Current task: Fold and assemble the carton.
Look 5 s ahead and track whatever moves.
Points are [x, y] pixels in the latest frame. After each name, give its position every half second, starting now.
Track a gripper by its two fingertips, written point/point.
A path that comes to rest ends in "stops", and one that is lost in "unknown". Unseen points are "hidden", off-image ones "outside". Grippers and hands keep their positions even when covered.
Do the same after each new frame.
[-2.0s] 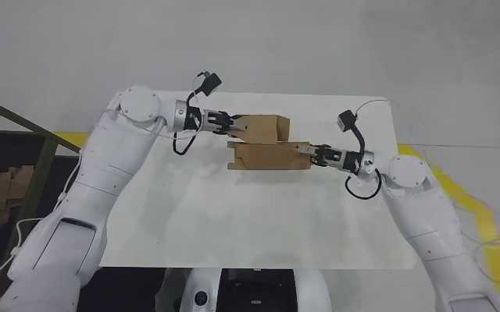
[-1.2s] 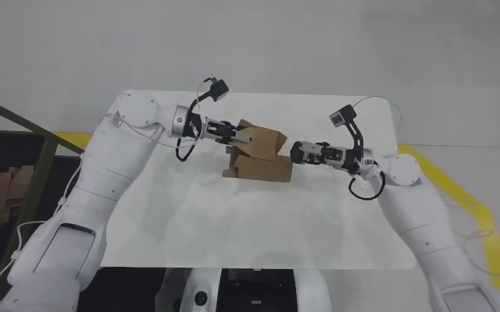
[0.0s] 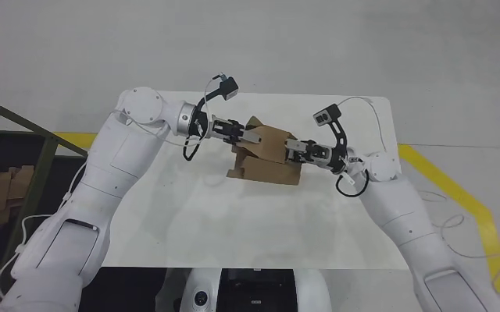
brown cardboard carton: [266, 153] [272, 153] [274, 153] [275, 153] [275, 153] [275, 154] [274, 155] [273, 157] [264, 164] [259, 167] [265, 158]
robot's left gripper: [261, 141]/[261, 141] [259, 142]/[260, 142] [259, 141]/[259, 141] [249, 141]/[257, 138] [254, 143]/[259, 141] [258, 144]/[266, 143] [256, 142]/[263, 140] [248, 139]/[255, 133] [244, 135]/[253, 130] [249, 137]/[258, 134] [242, 134]/[253, 134]
robot's right gripper: [288, 142]/[274, 147] [283, 141]/[274, 145] [276, 143]/[276, 143] [275, 141]/[274, 141] [271, 142]/[271, 142] [266, 145]/[265, 145] [271, 142]/[271, 142] [270, 146]/[270, 146] [260, 155]/[260, 155] [253, 159]/[253, 159] [261, 147]/[261, 147]

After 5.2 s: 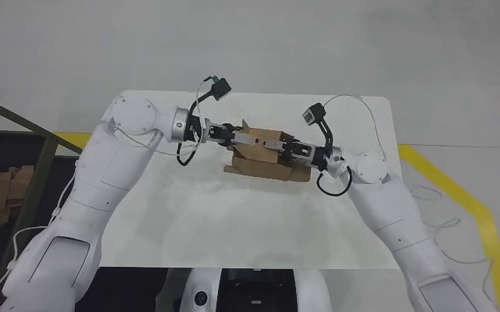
brown cardboard carton: [267, 154] [274, 143] [279, 139] [280, 138] [281, 136] [278, 134] [276, 133] [277, 135] [281, 138] [283, 144] [286, 145]
robot's left gripper: [245, 139]/[257, 141] [250, 146]/[261, 149] [256, 154]/[269, 160] [257, 156]/[270, 164] [259, 165]/[270, 174] [261, 156]/[274, 161] [259, 152]/[272, 158] [256, 151]/[270, 157] [245, 144]/[255, 148] [227, 132]/[237, 136] [229, 124]/[235, 141]
robot's right gripper: [264, 143]/[264, 143] [272, 130]/[272, 130] [276, 124]/[276, 125] [279, 122]/[279, 122] [280, 121]/[279, 121] [275, 124]/[275, 124] [274, 125]/[274, 125] [272, 127]/[272, 128] [284, 123]/[284, 123] [286, 131]/[286, 132] [289, 132]/[289, 132]

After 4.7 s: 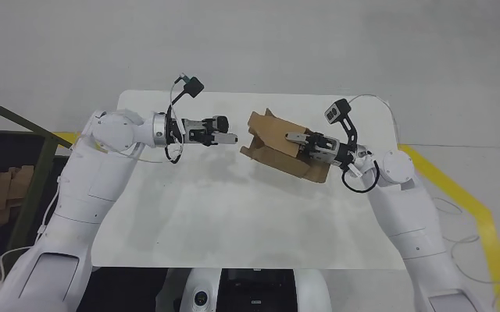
robot's left gripper: [228, 127]/[236, 140] [229, 124]/[235, 141] [222, 107]/[225, 129] [226, 102]/[233, 139] [223, 97]/[234, 145] [220, 101]/[229, 150] [220, 102]/[229, 151] [229, 127]/[235, 175] [248, 143]/[245, 193] [258, 146]/[249, 197] [260, 143]/[249, 193]

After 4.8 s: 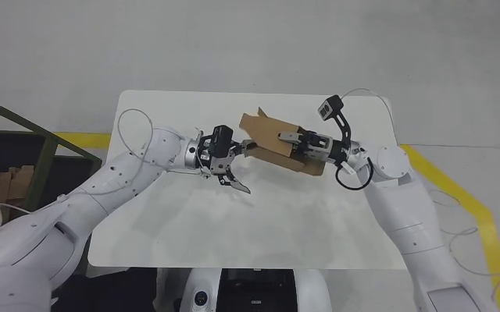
robot's left gripper: [259, 144]/[249, 195] [260, 141]/[249, 192] [259, 139]/[249, 190] [258, 136]/[249, 187] [261, 144]/[256, 178] [259, 141]/[254, 174] [259, 143]/[256, 169] [254, 138]/[252, 161] [254, 135]/[253, 155] [251, 132]/[250, 153] [248, 130]/[248, 149]
robot's right gripper: [278, 135]/[278, 135] [275, 139]/[275, 139] [275, 140]/[275, 140] [274, 140]/[274, 140] stops

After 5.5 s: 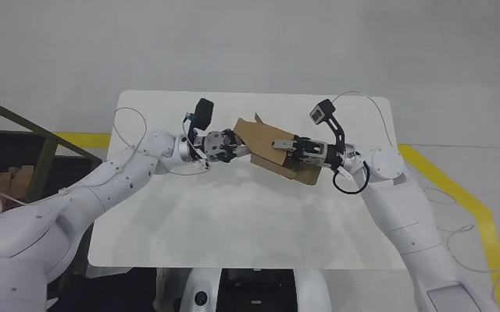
brown cardboard carton: [277, 151] [277, 151] [277, 151] [279, 150] [272, 162] [269, 164] [270, 161] stops
robot's left gripper: [256, 133]/[256, 152] [256, 135]/[255, 155] [257, 134]/[256, 158] [235, 110]/[237, 150] [227, 97]/[233, 128] [241, 107]/[248, 131] [243, 115]/[247, 139] [245, 123]/[248, 149] [249, 124]/[251, 154] stops
robot's right gripper: [272, 143]/[272, 143] [272, 143]/[272, 144] [273, 143]/[273, 143] [276, 143]/[276, 143] [268, 159]/[268, 159] [264, 164]/[264, 164] [266, 158]/[266, 158] stops

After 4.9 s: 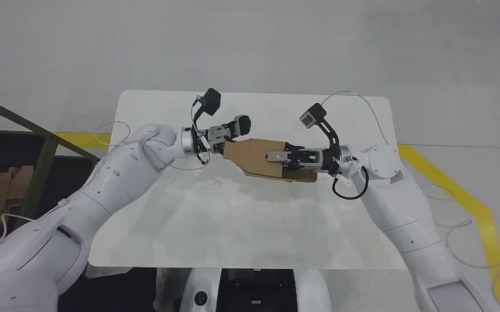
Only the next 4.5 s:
brown cardboard carton: [270, 160] [270, 160] [271, 160] [273, 157] [279, 150] [276, 152] [275, 153] [275, 152] [280, 149] [289, 145]
robot's left gripper: [250, 122]/[254, 153] [249, 121]/[254, 151] [247, 120]/[252, 149] [246, 118]/[251, 147] [239, 120]/[242, 151] [243, 123]/[246, 154] [250, 124]/[253, 159] [251, 125]/[254, 160] [247, 120]/[250, 154] [236, 116]/[240, 149]
robot's right gripper: [266, 156]/[266, 156] [266, 156]/[266, 156] [267, 156]/[267, 156] [270, 153]/[270, 153] [278, 142]/[278, 142] [274, 144]/[274, 145] [271, 147]/[270, 147] [272, 147]/[272, 147] [277, 145]/[277, 145] [290, 138]/[290, 138]

